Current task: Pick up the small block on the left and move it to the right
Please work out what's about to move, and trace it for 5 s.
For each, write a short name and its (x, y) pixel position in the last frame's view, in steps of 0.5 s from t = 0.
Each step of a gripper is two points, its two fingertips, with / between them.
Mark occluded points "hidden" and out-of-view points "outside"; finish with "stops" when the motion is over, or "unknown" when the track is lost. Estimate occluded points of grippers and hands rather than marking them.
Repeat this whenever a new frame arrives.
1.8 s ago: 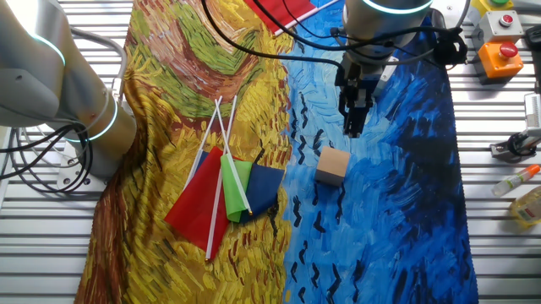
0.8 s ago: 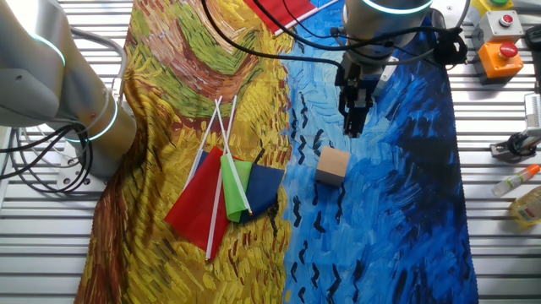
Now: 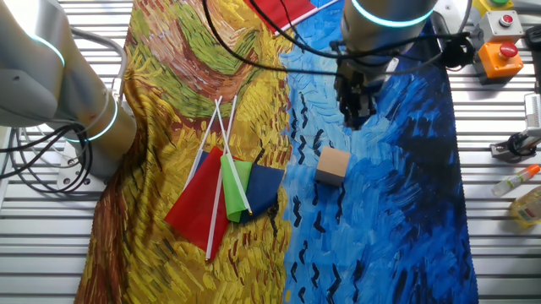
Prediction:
gripper: (341, 99)/(348, 125) (343, 110)/(345, 115) (344, 112)/(344, 112) (345, 113)/(345, 113) (347, 113)/(347, 113) (346, 112)/(346, 112) (346, 112)/(346, 112) (345, 108)/(349, 116) (351, 105)/(359, 122) (355, 100)/(368, 128) (359, 92)/(380, 134)

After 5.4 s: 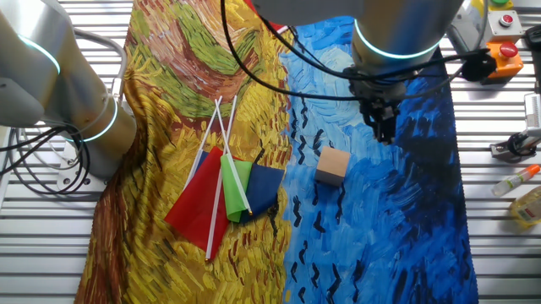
gripper: (356, 91)/(377, 135) (354, 97)/(374, 134) (356, 102)/(373, 137) (356, 103)/(374, 137) (354, 103)/(373, 137) (355, 97)/(377, 140) (355, 98)/(376, 141) (354, 98)/(375, 141) (356, 102)/(373, 139) stops

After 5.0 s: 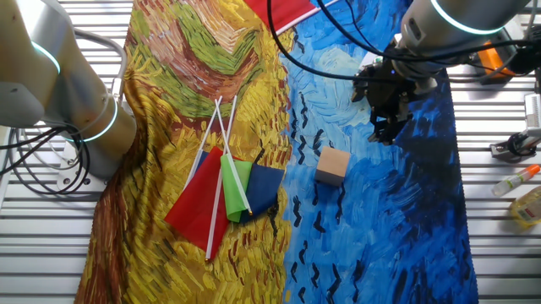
gripper: (356, 104)/(371, 139) (344, 110)/(358, 144) (334, 116)/(345, 151) (332, 113)/(346, 153) (332, 114)/(346, 155) (330, 119)/(343, 161) (329, 128)/(340, 163) (328, 130)/(338, 162) (328, 133)/(338, 165) (326, 140)/(337, 171) (325, 146)/(338, 175)

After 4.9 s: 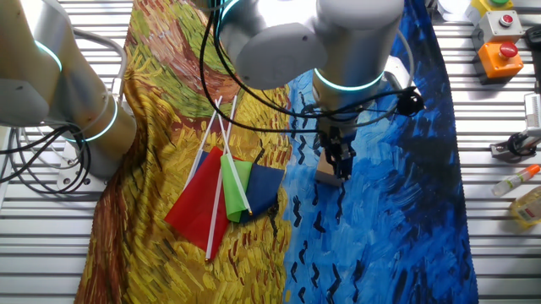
small wooden block: (333, 165) (333, 165) (333, 165) (337, 165) (338, 165) (339, 165) (342, 154) (346, 142) (348, 135) stops
gripper: (325, 145)/(338, 175) (323, 148)/(337, 177) (323, 149)/(337, 179) (324, 151)/(335, 176) (325, 152)/(335, 176) (325, 151)/(335, 175) (329, 136)/(337, 161) (336, 122)/(344, 146) (338, 118)/(346, 143) stops

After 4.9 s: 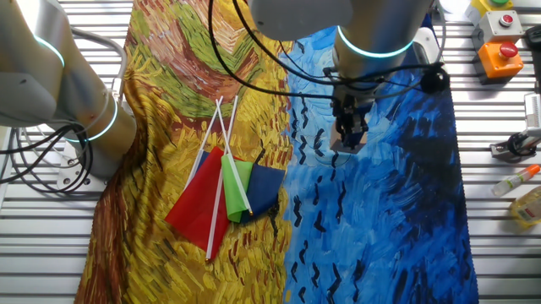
small wooden block: (348, 136) (348, 135) (348, 133) (347, 132) (347, 132) (347, 130) (342, 111) (335, 78) (336, 63) (339, 59) (339, 60)
gripper: (338, 118)/(345, 143) (337, 118)/(347, 142) (334, 119)/(349, 141) (334, 120)/(350, 141) (334, 120)/(350, 141) (333, 118)/(350, 140) (328, 98)/(343, 119) (321, 62)/(331, 82) (324, 46)/(333, 67) stops

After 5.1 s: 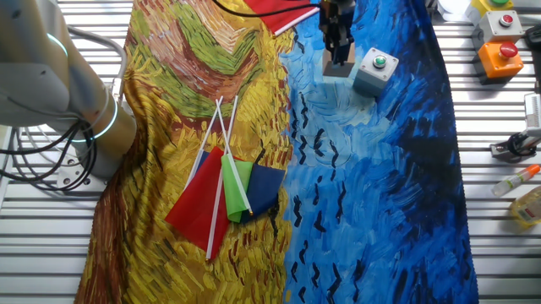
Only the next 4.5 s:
small wooden block: (339, 60) (337, 62) (337, 64) (336, 66) (336, 69) (334, 70) (330, 73) stops
gripper: (327, 46)/(335, 66) (326, 48)/(334, 68) (326, 50)/(333, 69) (325, 53)/(332, 73) (324, 55)/(332, 75) (324, 56)/(332, 75) (323, 52)/(334, 77) (323, 52)/(334, 77) (323, 50)/(334, 76) (326, 48)/(335, 69)

